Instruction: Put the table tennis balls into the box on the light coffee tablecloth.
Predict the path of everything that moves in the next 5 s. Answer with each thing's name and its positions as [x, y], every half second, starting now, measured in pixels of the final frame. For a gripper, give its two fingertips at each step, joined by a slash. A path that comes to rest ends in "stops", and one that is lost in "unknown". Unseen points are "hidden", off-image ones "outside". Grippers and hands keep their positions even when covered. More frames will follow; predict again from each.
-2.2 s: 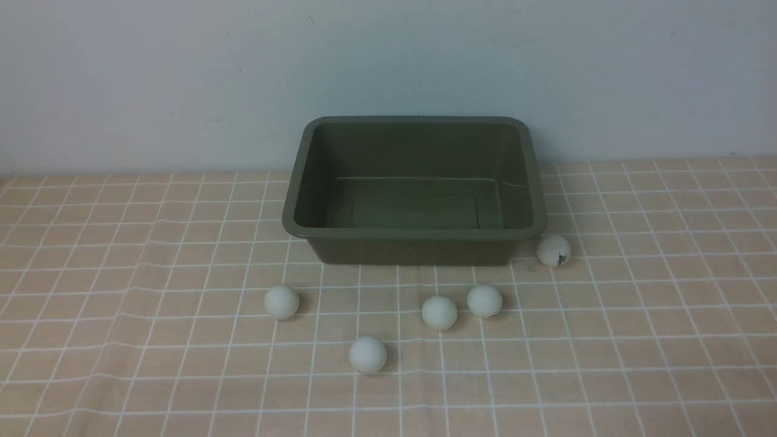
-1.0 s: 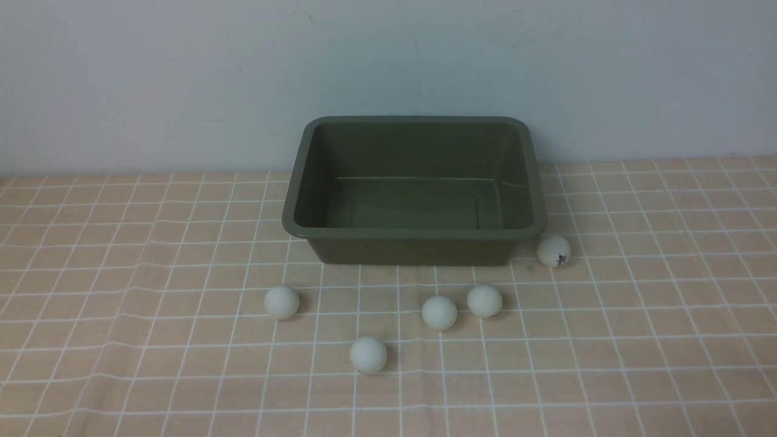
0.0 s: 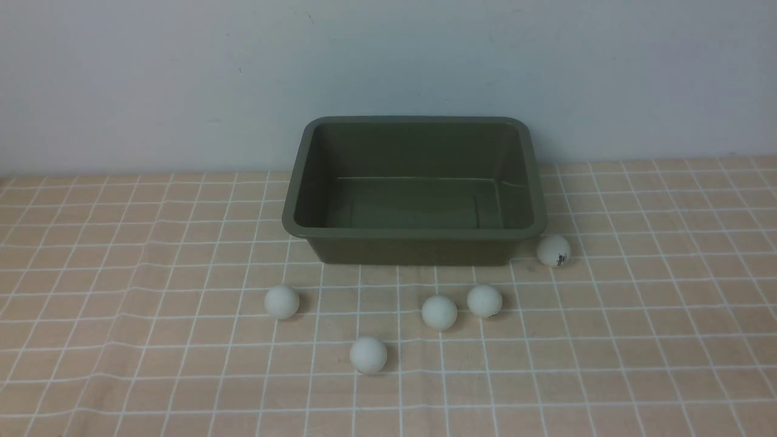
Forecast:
robot's left gripper: outside outside outside [34, 406]/[63, 395] [19, 390]/[37, 374] [13, 362]/[57, 369] [67, 312]/[111, 326] [87, 304]/[129, 320] [87, 303]/[129, 321] [90, 307]/[131, 325] [96, 317]/[136, 336]
robot's right gripper: outside outside outside outside outside outside [748, 390]/[773, 371] [634, 273]/[662, 249] [579, 243]/[602, 223] [562, 221]/[583, 203] [577, 236]/[594, 214]

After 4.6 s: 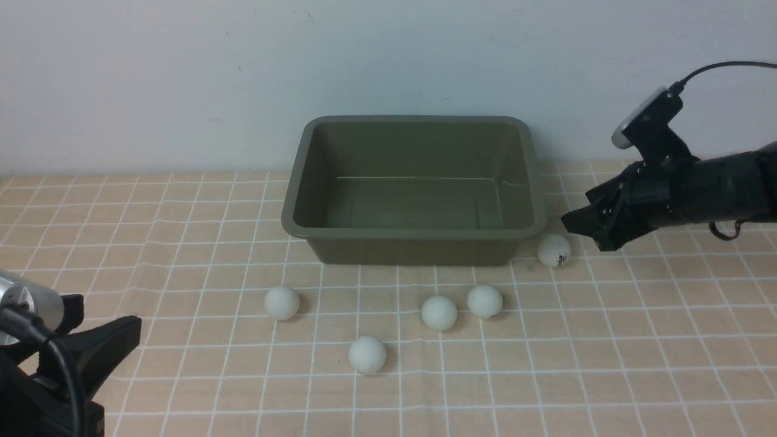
white table tennis ball: [554, 250] [554, 250] [554, 250] hidden [562, 215] [516, 187] [444, 195] [368, 199] [339, 200] [337, 211] [336, 222]
robot's left gripper: [92, 310]/[132, 328] [96, 318]/[136, 336] [97, 319]/[137, 338] [97, 319]/[137, 338] [97, 319]/[137, 338] [97, 319]/[137, 338] [98, 319]/[138, 338] [156, 261]/[187, 278] [227, 264]/[251, 274] [276, 283]/[297, 294] [273, 296]/[293, 305]
robot's right gripper: [567, 222]/[587, 202] [575, 240]/[592, 219] [559, 247]/[574, 228] [545, 256]/[558, 240] [554, 224]/[569, 213] [503, 157]/[515, 145] [491, 141]/[518, 122] [536, 11]/outside outside outside outside

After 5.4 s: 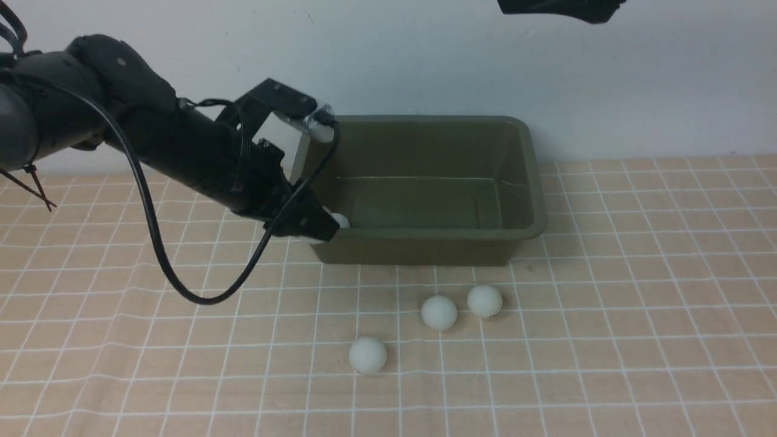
white table tennis ball: [336, 226] [335, 226] [338, 207] [340, 198] [339, 208] [339, 218] [340, 221] [341, 219] stops
white table tennis ball: [316, 228] [356, 211] hidden hidden hidden hidden [441, 239] [434, 238] [428, 237] stops
white table tennis ball: [484, 301] [484, 301] [484, 301] [484, 301] [484, 301] [484, 301] [487, 291] [502, 243] [516, 194] [520, 167] [486, 215]
robot's left gripper: [312, 222]/[328, 235] [344, 160]/[366, 173] [230, 66]/[260, 82] outside outside outside outside outside outside outside outside
robot's right gripper: outside outside [499, 58]/[534, 14] [478, 229]/[514, 198] [487, 262]/[533, 257] [485, 293]/[529, 294] [469, 284]/[509, 287] [476, 301]/[504, 302] [552, 275]/[582, 268] [502, 156]/[530, 147] [472, 159]/[512, 147]

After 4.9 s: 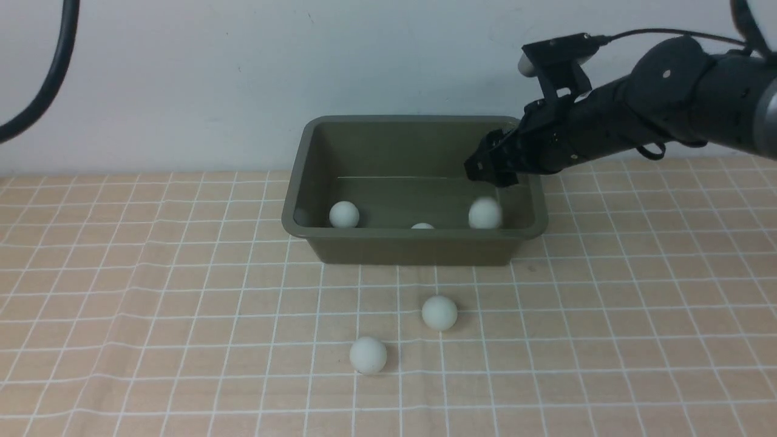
white table tennis ball: [422, 237] [422, 237] [422, 237] [422, 237] [422, 237] [422, 237] [422, 237] [432, 238] [448, 240] [429, 237] [422, 237]
white table tennis ball: [368, 354] [368, 354] [368, 354] [368, 354] [368, 354] hidden [418, 198] [376, 177] [342, 175] hidden [342, 175]
robot's left gripper: outside outside [216, 157]/[248, 172] [330, 286]/[354, 304] [356, 341]/[378, 359] [398, 322]/[416, 338] [392, 136]/[412, 149] [387, 122]/[407, 131] [402, 136]/[421, 143] [359, 187]/[378, 200] [199, 15]/[228, 38]
robot's right gripper: [472, 168]/[507, 157] [517, 35]/[566, 10] outside outside outside outside outside outside outside [623, 63]/[670, 28] [540, 143]/[583, 127]

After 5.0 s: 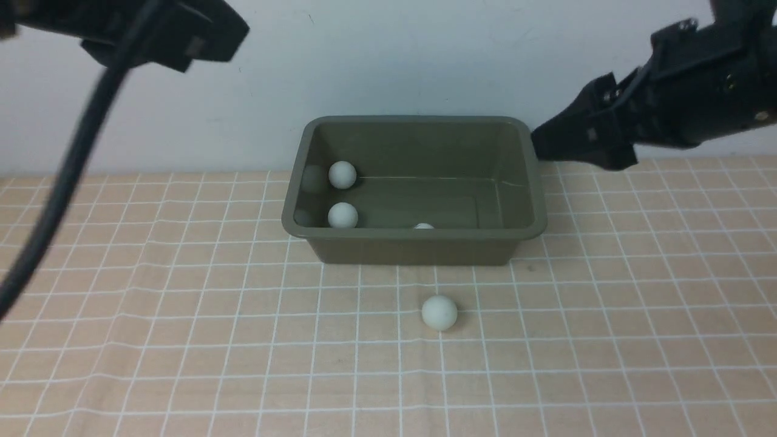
white table tennis ball: [439, 312] [439, 312] [439, 312] [439, 312] hidden hidden hidden [458, 221] [376, 178] [394, 180] [410, 181]
robot's left gripper: [199, 15]/[228, 38] outside/[170, 20] outside/[171, 17] outside/[172, 16] outside/[172, 16] outside/[169, 8] outside/[168, 9] outside/[171, 20] outside/[175, 10] outside outside
robot's right gripper: [540, 143]/[583, 127] [474, 257]/[516, 251] [444, 305]/[483, 298] [424, 297]/[464, 287] [425, 319]/[462, 309] [443, 302]/[469, 288] [475, 172]/[502, 160] [462, 165]/[500, 150] outside outside outside

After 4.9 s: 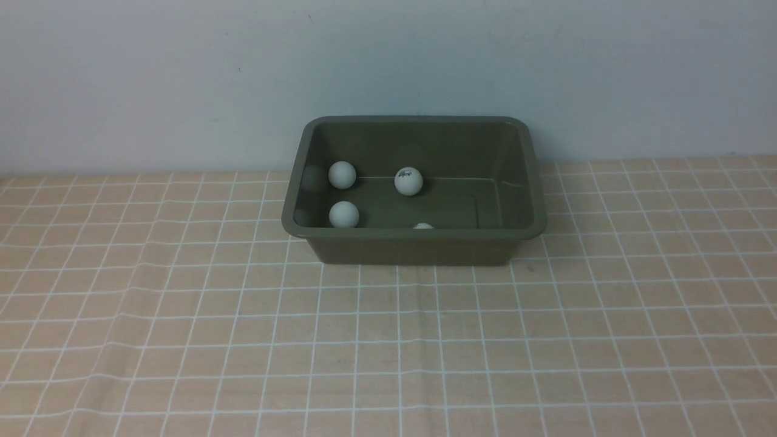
white table tennis ball: [408, 181] [419, 181] [442, 181] stops
robot's left gripper: outside outside outside outside outside outside outside outside outside/[21, 330] outside/[21, 395] [0, 434]/outside

